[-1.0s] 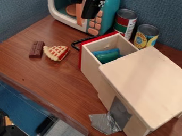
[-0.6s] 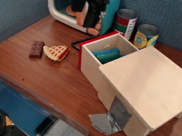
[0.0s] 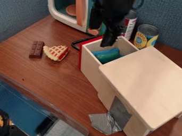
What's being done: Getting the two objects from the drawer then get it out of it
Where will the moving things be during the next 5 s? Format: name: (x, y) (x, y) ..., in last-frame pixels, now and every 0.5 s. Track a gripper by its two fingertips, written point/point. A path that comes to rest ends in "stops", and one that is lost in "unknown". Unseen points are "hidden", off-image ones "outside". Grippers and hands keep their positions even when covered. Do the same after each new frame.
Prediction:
green toy cucumber: (107, 57) (107, 57) (107, 57) (107, 57) (107, 57) (106, 56) (105, 55) (103, 53) (100, 40) (77, 21) (42, 15)
black robot gripper: (106, 46)/(94, 28) (117, 53)/(105, 35) (119, 55)/(109, 38) (119, 57)/(109, 41) (117, 59)/(107, 44) (114, 60)/(104, 47) (112, 61)/(102, 50) (105, 58)/(99, 50) (101, 44)/(95, 37) (79, 24)/(71, 18) (46, 18)/(37, 14)

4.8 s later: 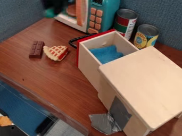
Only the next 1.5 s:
green toy cucumber: (55, 11) (23, 21) (13, 28) (12, 34)
black robot gripper: (58, 14)/(49, 9) (27, 24)/(18, 21) (17, 30)/(8, 27) (17, 37)/(6, 34)

